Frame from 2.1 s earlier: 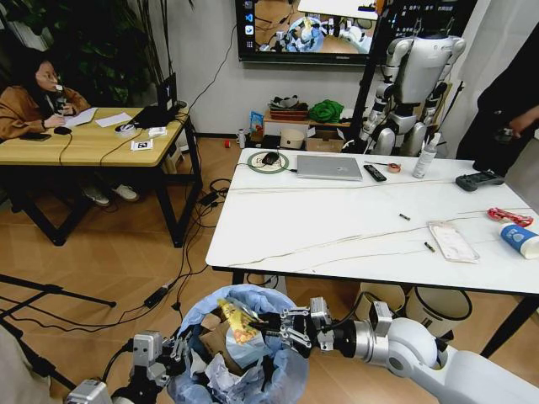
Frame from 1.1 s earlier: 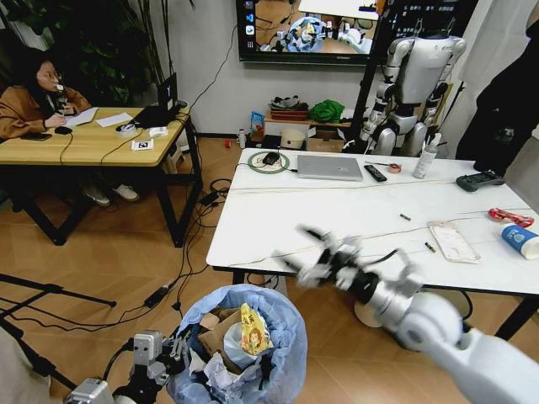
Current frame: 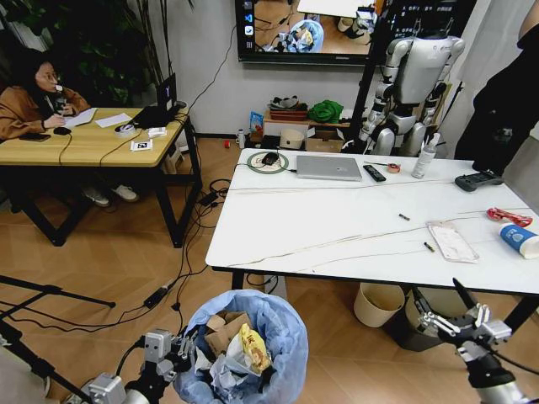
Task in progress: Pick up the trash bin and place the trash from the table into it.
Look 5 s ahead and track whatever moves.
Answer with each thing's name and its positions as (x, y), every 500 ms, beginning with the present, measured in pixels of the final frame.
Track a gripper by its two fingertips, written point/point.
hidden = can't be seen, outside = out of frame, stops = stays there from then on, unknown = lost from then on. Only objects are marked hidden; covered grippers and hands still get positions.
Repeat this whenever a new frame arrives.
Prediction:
flat white plastic package: (453, 242) (453, 242) (451, 242) (439, 242) (426, 242) (409, 242) (393, 242) (390, 242) (386, 242) stops
small black battery: (430, 247) (430, 247) (427, 247) (415, 247) (403, 247) (386, 247) (369, 247) (365, 247) (362, 247) stops
small black battery: (404, 217) (404, 217) (403, 217) (392, 217) (381, 218) (365, 217) (350, 218) (347, 218) (345, 217) stops
robot's right gripper: (454, 278)/(418, 286) (444, 291)/(412, 294) (443, 286)/(412, 287) (443, 285)/(413, 286) (443, 285)/(414, 285) (444, 284)/(414, 284) (443, 284)/(413, 284) (443, 283)/(413, 285) (443, 277)/(410, 280) (427, 263)/(392, 277) (412, 248)/(382, 261)

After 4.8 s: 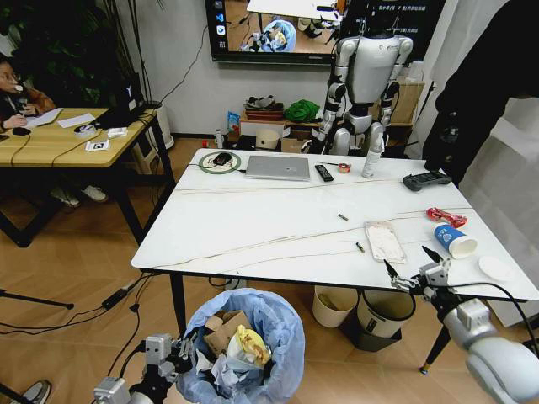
trash bin with blue liner: (241, 350) (238, 348) (238, 348) (238, 347) (236, 345) (236, 345) (237, 345) (236, 344) stops
yellow snack wrapper: (252, 345) (249, 342) (250, 340) (249, 339) (248, 338) (248, 337) (249, 337) (248, 335) (246, 332) stops
flat white plastic package: (384, 242) (384, 242) (384, 242) (384, 242) (385, 241) (387, 241) (384, 237) (360, 215) (331, 209) (288, 257) (268, 277)
robot's left gripper: (197, 325)/(197, 325) (192, 324)/(193, 324) (192, 323)/(192, 323) (191, 323)/(191, 323) (189, 321)/(189, 321) (189, 319)/(190, 319) (191, 319)/(191, 319) (191, 319)/(191, 319) (188, 313)/(188, 313) stops
robot's right gripper: (422, 250)/(389, 263) (406, 250)/(378, 262) (401, 243)/(375, 253) (393, 246)/(378, 252) (382, 249)/(382, 249) (382, 251)/(382, 251) (383, 244)/(383, 244) (376, 213)/(376, 213) (346, 213)/(345, 213) (315, 266)/(314, 267) (287, 315)/(287, 315)

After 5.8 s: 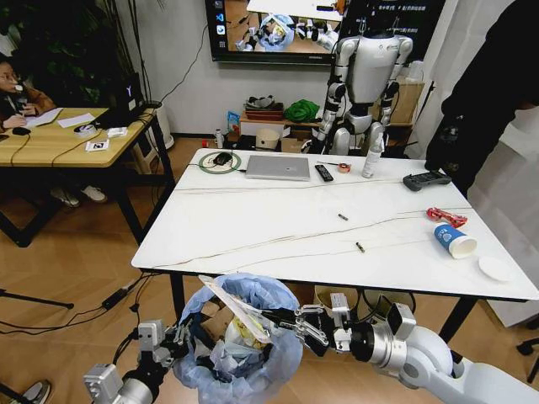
flat white plastic package: (235, 309) (234, 335) (235, 342) (233, 343) (232, 341) stops
small black battery: (360, 247) (360, 247) (360, 247) hidden (360, 247) (360, 247) (360, 247) (360, 247) (359, 248) (357, 249) (338, 234)
robot's right gripper: (268, 314)/(268, 314) (268, 318)/(266, 328) (293, 239)/(280, 259) (352, 229)/(325, 237) (367, 242)/(340, 248) (369, 246)/(345, 250) (371, 245)/(347, 249) (362, 248)/(348, 250) (358, 251)/(357, 251) (359, 253)/(359, 253) (348, 238)/(348, 238)

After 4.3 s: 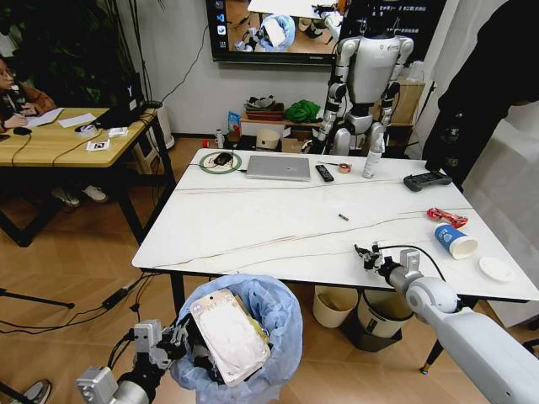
yellow snack wrapper: (253, 331) (254, 330) (254, 331) (254, 331) (255, 330) (256, 330) (258, 332) (260, 335) stops
flat white plastic package: (230, 337) (232, 337) (231, 338) (231, 338) (231, 338) (233, 338) (236, 339) (238, 342) stops
small black battery: (358, 248) (350, 245) (317, 224) (283, 236) (262, 284) (251, 310) hidden hidden hidden hidden hidden
robot's left gripper: (190, 311)/(190, 311) (191, 311)/(191, 311) (191, 312)/(191, 312) (190, 312)/(190, 312) (191, 311)/(191, 311) (191, 311)/(191, 311) (193, 312)/(193, 312) (196, 316)/(196, 316) stops
robot's right gripper: (358, 252)/(358, 252) (357, 251)/(357, 251) (320, 225)/(320, 225) (282, 241)/(282, 241) (261, 290)/(261, 290) (256, 317)/(256, 317) (257, 314)/(257, 320) (261, 295)/(259, 324) (331, 201)/(309, 215) (373, 215)/(350, 220) (378, 215)/(355, 219)

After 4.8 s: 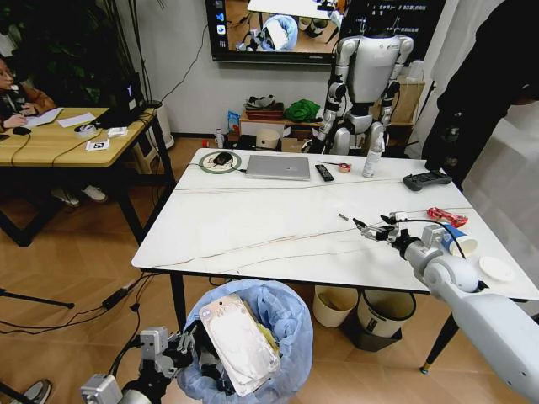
small black battery: (343, 217) (343, 217) (343, 217) (343, 217) (343, 217) (343, 217) (343, 217) (343, 217) (343, 218) (330, 216) (317, 213)
robot's right gripper: (380, 217)/(357, 221) (374, 212)/(352, 216) (370, 214)/(348, 217) (366, 215)/(345, 219) (366, 217)/(345, 220) (354, 219)/(334, 222) (354, 220)/(334, 223) (347, 218)/(336, 220) (345, 222)/(344, 222) (347, 223)/(347, 223) (335, 206)/(335, 206)

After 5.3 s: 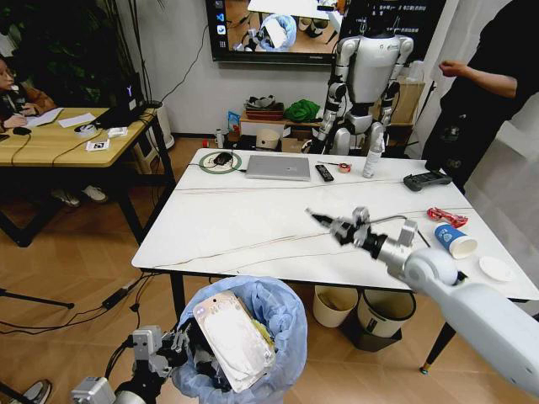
small black battery: (310, 212) (288, 248) (267, 284) (249, 312) hidden hidden hidden hidden hidden hidden hidden
robot's right gripper: (315, 218)/(315, 218) (275, 277)/(275, 277) (259, 312)/(259, 312) (259, 316)/(259, 316) (260, 304)/(256, 322) (278, 244)/(264, 273) (401, 208)/(375, 223) (478, 269)/(438, 275) (472, 298)/(430, 300) (476, 302)/(435, 301) (469, 301)/(431, 300)

